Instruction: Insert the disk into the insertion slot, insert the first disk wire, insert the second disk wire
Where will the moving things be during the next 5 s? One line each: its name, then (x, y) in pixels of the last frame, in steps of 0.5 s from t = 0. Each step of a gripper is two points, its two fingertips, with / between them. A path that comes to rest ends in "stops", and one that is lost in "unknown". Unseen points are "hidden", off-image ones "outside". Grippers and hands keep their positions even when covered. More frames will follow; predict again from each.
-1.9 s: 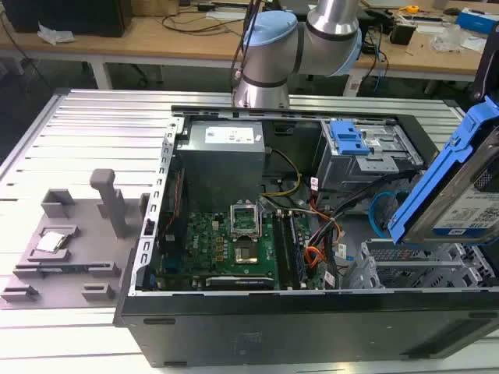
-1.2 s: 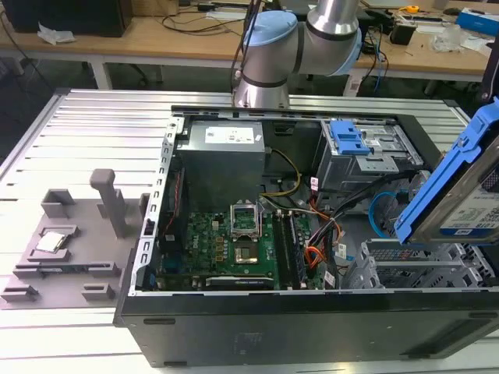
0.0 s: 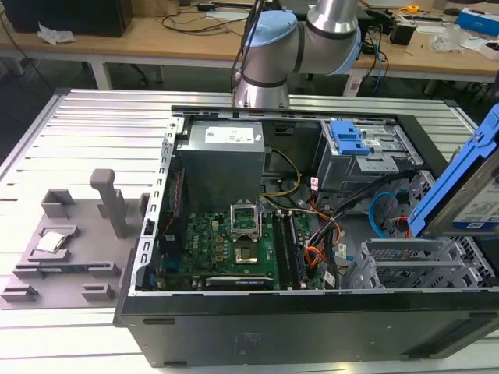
hard disk in blue caddy: (493, 178) (490, 181) (487, 184) (482, 190) (473, 195) (463, 199) (456, 201) (451, 206) (447, 211) (444, 216) (440, 221)
gripper: (494, 163)/outside (492, 160)/outside (486, 167)/outside (481, 174)/(497, 195) (473, 179)/(490, 200) (454, 181)/(469, 202) (446, 186)/(459, 207) (442, 190)/(454, 210) (439, 196)/(451, 217) (436, 201)/(448, 222) (432, 206)/(444, 227)

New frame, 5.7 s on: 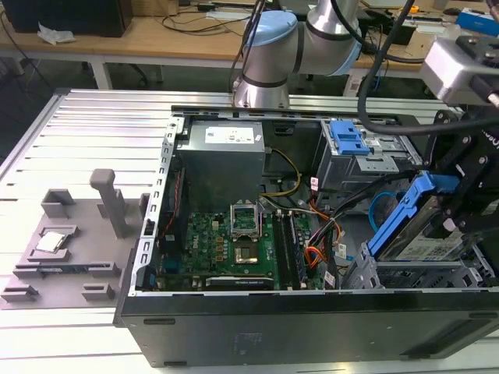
hard disk in blue caddy: (434, 228) (433, 229) (429, 234) (422, 243) (415, 253) (408, 262) (402, 270) stops
gripper: (425, 215)/(436, 236) (423, 218)/(434, 238) (423, 217)/(434, 239) (422, 215)/(436, 241) (426, 211)/(440, 238) (429, 206)/(444, 233) (432, 213)/(438, 226) (433, 222)/(434, 222) (428, 230)/(428, 230) stops

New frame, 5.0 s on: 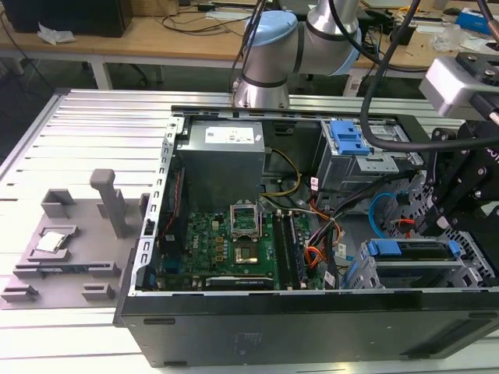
gripper: (430, 232)/(430, 233) (430, 232)/(431, 233) (434, 221)/(435, 222) (435, 221)/(436, 221) (434, 221)/(435, 222) (431, 214)/(439, 229) (427, 211)/(434, 225) (423, 214)/(431, 228) (422, 220)/(430, 234) (422, 221)/(430, 235) (426, 228)/(429, 233)

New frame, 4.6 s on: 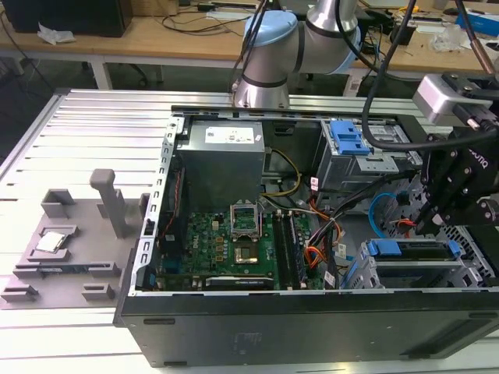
gripper: (424, 223)/(429, 232) (427, 230)/(430, 234) (430, 235)/(432, 239) (430, 237)/(432, 241) (431, 239)/(433, 243) (431, 241)/(433, 245) (430, 242)/(433, 246) (432, 236)/(437, 246) (446, 220)/(450, 227) (459, 211)/(459, 211) (459, 210)/(460, 211)

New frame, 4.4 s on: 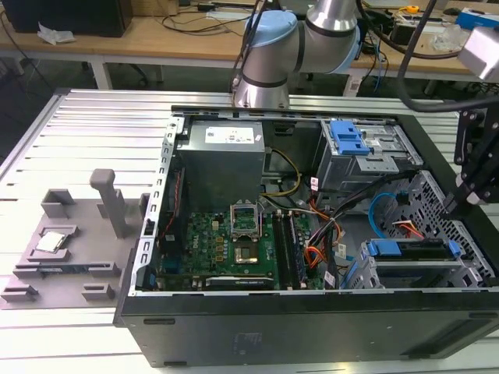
gripper: (458, 211)/(459, 212) (459, 210)/(460, 211) (459, 210)/(460, 211) (460, 210)/(460, 210) (459, 209)/(461, 212) (456, 205)/(463, 215) (440, 181)/(446, 189) (433, 174)/(439, 182) (421, 178)/(427, 186) (418, 185)/(424, 193) (404, 191)/(410, 199)

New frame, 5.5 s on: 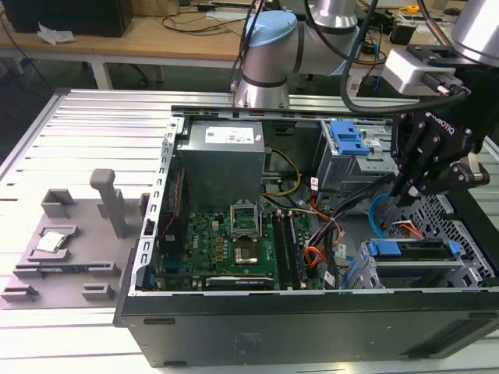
blue SATA cable: (383, 209) (384, 210) (385, 212) (386, 214) (387, 216) (387, 216) (387, 219) (388, 222) (390, 222) stops
gripper: (398, 196)/(404, 205) (399, 199)/(403, 205) (401, 202)/(404, 206) (406, 213)/(409, 217) (408, 216)/(411, 220) (407, 217)/(410, 221) (408, 226)/(411, 230) (409, 235)/(411, 239) (415, 237)/(418, 241) stops

